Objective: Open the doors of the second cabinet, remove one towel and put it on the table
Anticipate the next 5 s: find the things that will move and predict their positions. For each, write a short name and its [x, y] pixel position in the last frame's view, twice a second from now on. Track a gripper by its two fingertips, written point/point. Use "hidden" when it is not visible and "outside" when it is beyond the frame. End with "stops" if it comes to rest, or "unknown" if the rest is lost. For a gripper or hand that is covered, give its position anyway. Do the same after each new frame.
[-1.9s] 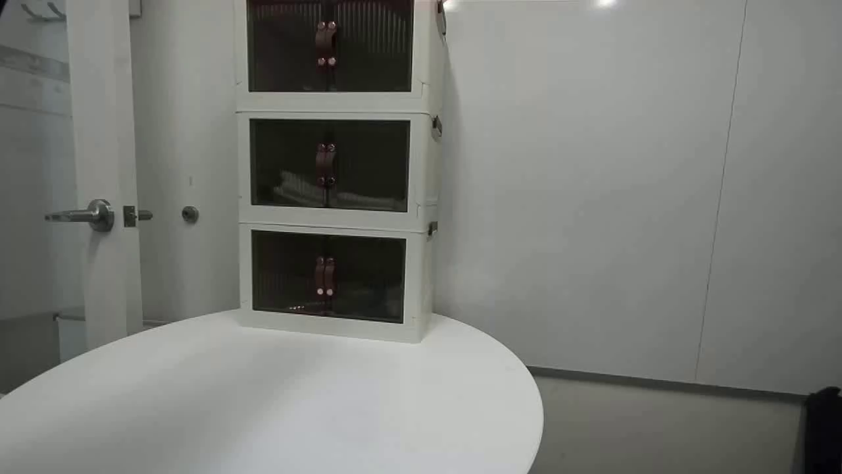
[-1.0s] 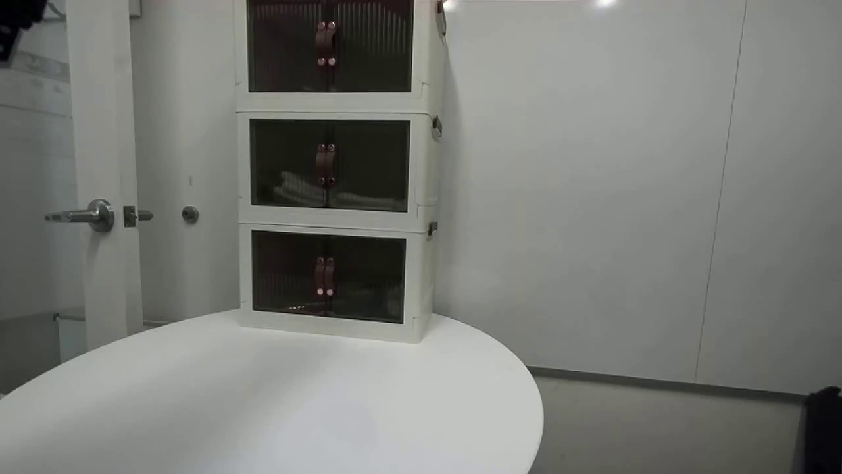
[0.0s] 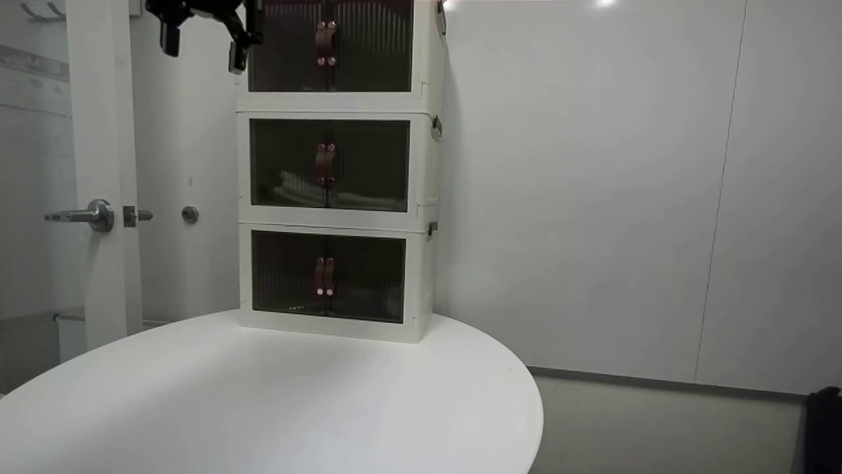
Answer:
gripper: [235, 75]/[176, 60] [265, 94]/[204, 70] [275, 91]/[216, 56] [272, 92]/[213, 56] [276, 92]/[217, 56] [294, 90]/[244, 60] [320, 113]/[280, 88] [335, 129]/[299, 106] [337, 145]/[304, 121] [345, 164]/[313, 143] [345, 163]/[313, 142]

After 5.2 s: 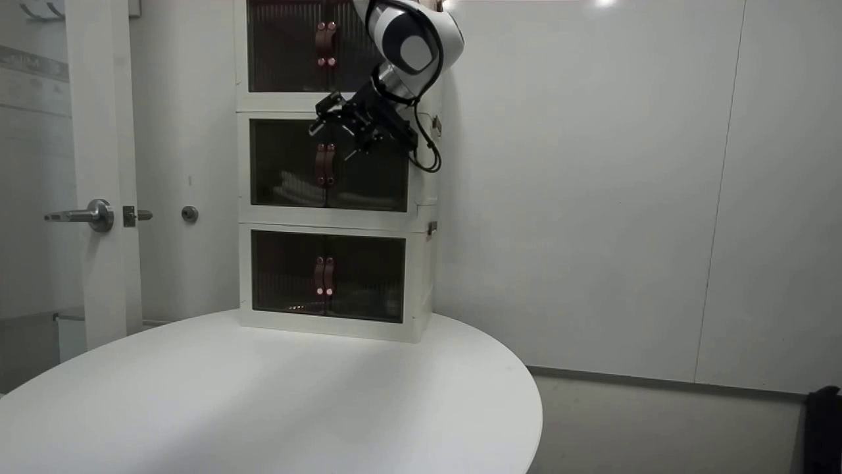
gripper: [342, 161]/[312, 139] [341, 159]/[310, 136] [345, 175]/[312, 155] [343, 178]/[309, 160] [326, 175]/[296, 159] [328, 175]/[317, 172] [329, 172]/[326, 171] [325, 171]/[323, 171] [320, 170]/[318, 170] [322, 166]/[301, 159] [323, 147]/[283, 129]

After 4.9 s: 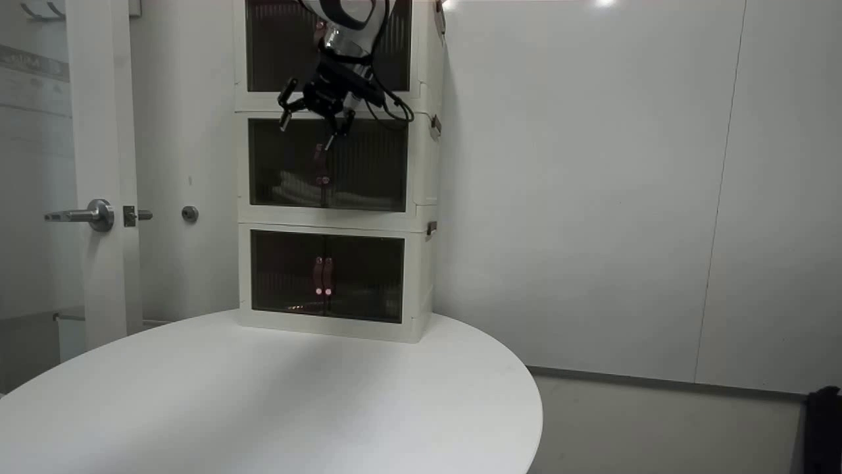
gripper: [324, 151]/[285, 135] [309, 119]/[267, 100] [306, 111]/[265, 94] [325, 129]/[287, 116] [340, 132]/[304, 123] [344, 125]/[310, 119] [346, 125]/[315, 119] [354, 126]/[324, 122] [362, 126]/[332, 124] [360, 124]/[330, 123] [359, 119]/[328, 119]

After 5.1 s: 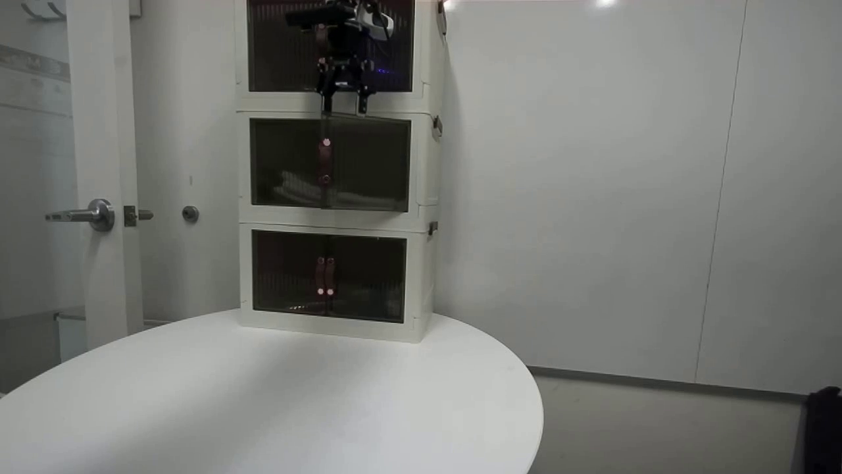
gripper: [361, 118]/[331, 118] [388, 108]/[354, 109] [405, 94]/[362, 92] [366, 73]/[323, 67] [349, 97]/[312, 98] [347, 92]/[315, 95] [358, 114]/[329, 112] [374, 124]/[345, 123] [392, 121]/[361, 123] [401, 86]/[355, 86] [401, 81]/[346, 69]

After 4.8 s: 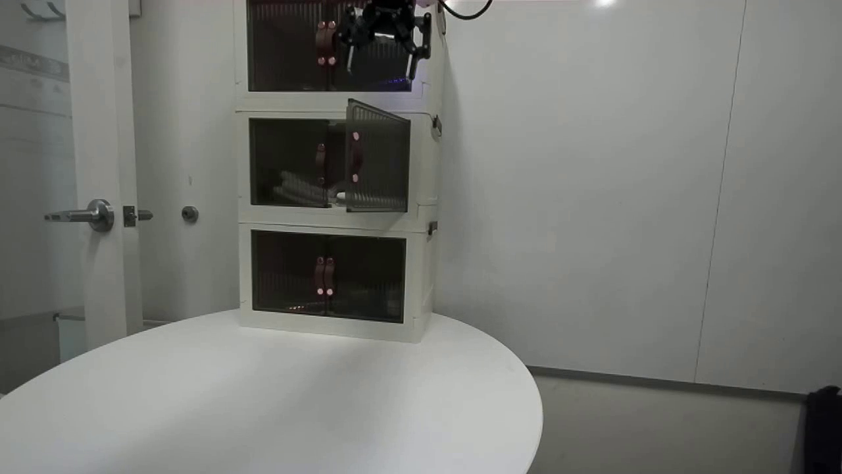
tinted cabinet door with brown handle: [378, 158] [378, 158] [378, 158] [378, 158] [392, 158] [409, 158] stops
gripper: [407, 82]/[355, 76] [368, 66]/[313, 47] [361, 92]/[310, 78] [397, 127]/[355, 123] [433, 118]/[391, 124] [466, 109]/[418, 120] [444, 55]/[394, 62] outside [353, 69]/[308, 69] [331, 121]/[292, 123] [339, 122]/[309, 135]

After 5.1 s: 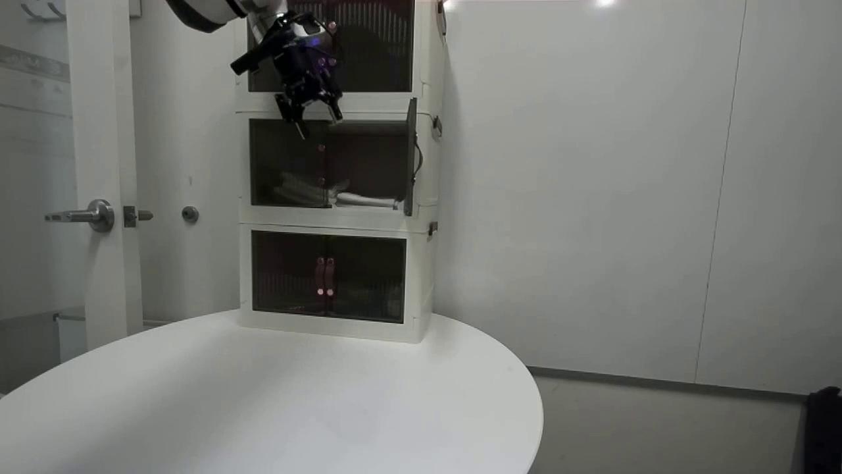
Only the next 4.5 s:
gripper: [340, 123]/[311, 138] [327, 138]/[303, 159] [327, 143]/[305, 168] [337, 141]/[318, 165] [341, 142]/[322, 165] [351, 143]/[331, 166] [352, 155]/[330, 169] [335, 168]/[326, 172] [328, 177]/[326, 177] [318, 162]/[302, 165]

